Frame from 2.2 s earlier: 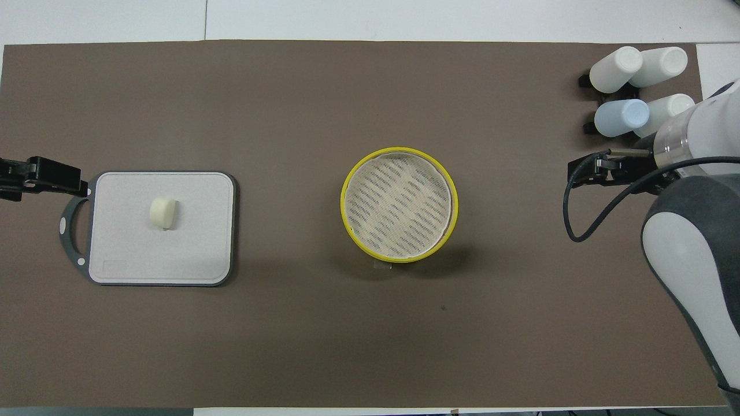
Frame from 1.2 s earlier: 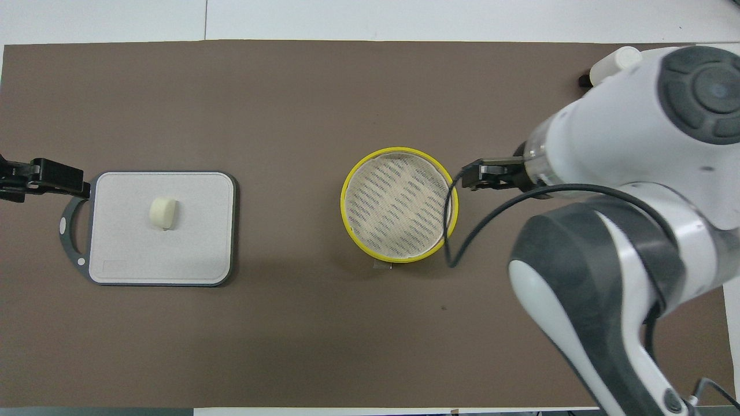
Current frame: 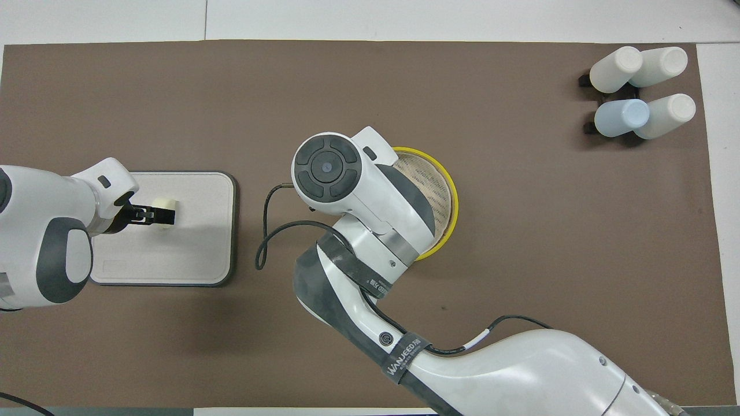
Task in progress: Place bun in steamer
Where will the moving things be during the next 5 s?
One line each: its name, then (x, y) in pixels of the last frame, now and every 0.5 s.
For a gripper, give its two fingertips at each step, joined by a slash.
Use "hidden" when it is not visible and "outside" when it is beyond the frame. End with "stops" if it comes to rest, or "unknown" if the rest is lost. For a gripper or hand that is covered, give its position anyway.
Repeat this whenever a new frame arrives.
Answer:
pale bun: (163, 213) (163, 213) (163, 213) (163, 213) (164, 213) (166, 214) (191, 198) (249, 185) (333, 194) hidden hidden
yellow-rimmed steamer lid: (399, 205) (399, 205) (399, 205) (400, 205) (409, 202) (423, 197) hidden hidden (639, 150) (646, 162) (643, 165)
robot's left gripper: (169, 216)/(127, 214) (179, 215)/(139, 213) (185, 213)/(145, 210) (185, 213)/(146, 210) (182, 212)/(154, 209) (178, 212)/(159, 210) (171, 202)/(161, 202) (259, 170)/(248, 171) (367, 202)/(356, 203) (403, 210)/(393, 211) (406, 205)/(381, 205)
robot's right gripper: (369, 195)/(324, 193) (370, 209)/(327, 208) (365, 209)/(336, 209) (364, 210)/(342, 212) (354, 210)/(344, 211) (365, 198)/(361, 198) (433, 176)/(428, 176) (534, 158)/(530, 160) (599, 161)/(595, 163) (596, 178)/(592, 179) (594, 179)/(590, 181)

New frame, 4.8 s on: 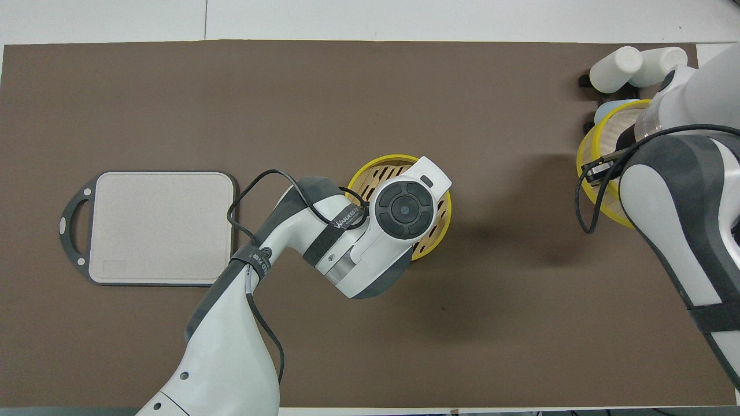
yellow-rimmed steamer lid: (644, 165) (642, 165) (615, 162) (537, 177) (450, 193) (410, 198) (397, 208) (405, 204) (403, 203) stops
robot's left gripper: (401, 206)/(389, 206) (413, 205)/(373, 206) (370, 178)/(323, 183) (224, 152)/(168, 157) (117, 160)/(56, 164) (102, 171)/(42, 175) (94, 184)/(33, 186) (95, 192)/(35, 195) stops
robot's right gripper: (596, 179)/(592, 180) (594, 179)/(589, 180) (571, 176)/(567, 177) (487, 180)/(482, 181) (372, 197)/(368, 197) (354, 200)/(349, 201) (342, 213)/(338, 213) (352, 209)/(348, 210) (351, 207)/(346, 208) (346, 203)/(340, 204) (352, 200)/(334, 201)

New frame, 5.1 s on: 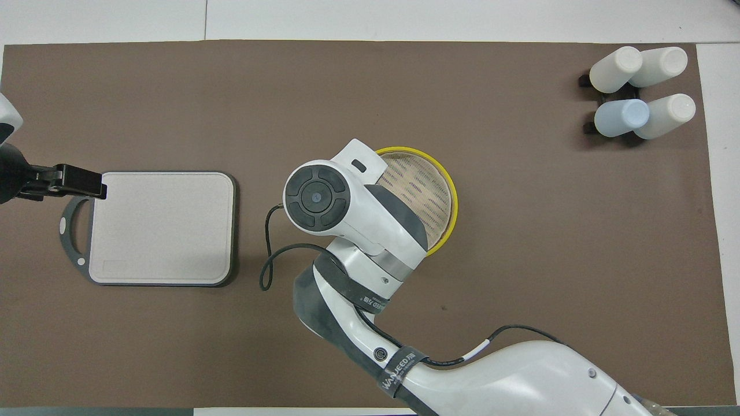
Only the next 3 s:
robot's right gripper: (357, 197)/(333, 199) (464, 152)/(413, 148) (604, 153)/(547, 149) (631, 192)/(572, 189) (636, 196)/(580, 193) (635, 196)/(579, 194) (638, 189)/(582, 186)

